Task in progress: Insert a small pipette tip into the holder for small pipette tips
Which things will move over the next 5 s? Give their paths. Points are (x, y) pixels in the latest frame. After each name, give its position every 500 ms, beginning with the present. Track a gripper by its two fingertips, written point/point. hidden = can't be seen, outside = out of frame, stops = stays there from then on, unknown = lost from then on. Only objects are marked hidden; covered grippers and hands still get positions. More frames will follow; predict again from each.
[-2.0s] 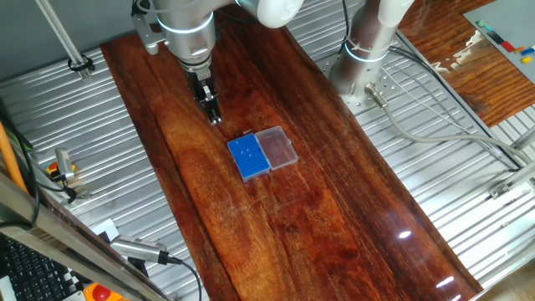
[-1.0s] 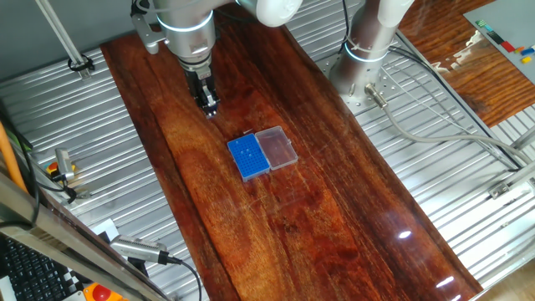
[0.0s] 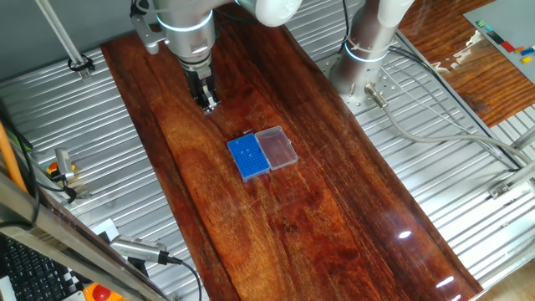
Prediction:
gripper: (207, 111)/(207, 111) (210, 110)/(210, 110) (210, 110)/(210, 110) (214, 110)/(214, 110) (225, 109)/(225, 109) (220, 107)/(220, 107) (227, 114)/(220, 106) (235, 120)/(226, 111) (236, 118)/(227, 110) (236, 123)/(228, 115) (239, 126)/(231, 118)

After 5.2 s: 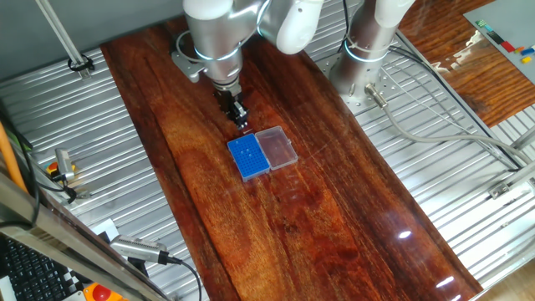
gripper: (239, 127)/(231, 119) (239, 127)/(231, 119) (241, 127)/(233, 119) (242, 128)/(238, 124) (245, 131)/(242, 127) (245, 134)/(241, 130) (244, 135)/(241, 131) (245, 135)/(241, 131) stops

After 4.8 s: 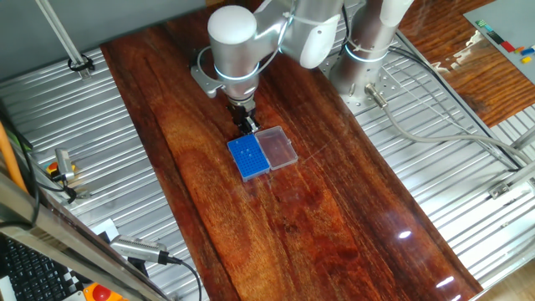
small clear pipette tip: (247, 133) (245, 133) (238, 132) (232, 136) (231, 145) (233, 147) (239, 160) (239, 164) (239, 165) (240, 167) (243, 171)
gripper: (246, 135)/(244, 133) (243, 133)/(243, 133) (236, 130)/(236, 129) (228, 136)/(227, 136) (226, 146)/(226, 145) (228, 147)/(227, 147) (232, 163)/(231, 162) (232, 165)/(231, 164) (232, 165)/(232, 165) (234, 167)/(233, 167) (237, 172)/(236, 172)

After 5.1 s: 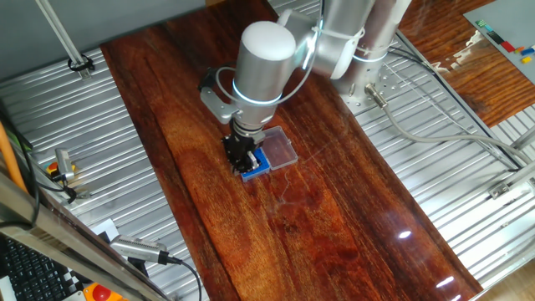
small clear pipette tip: (244, 171) (245, 169) (245, 168) (243, 165) (244, 164) (244, 162) (244, 161) stops
gripper: (237, 172)/(236, 172) (241, 170)/(240, 169) (240, 169)/(239, 168) (239, 162)/(238, 162) (235, 166)/(234, 166) (236, 163)/(236, 163) stops

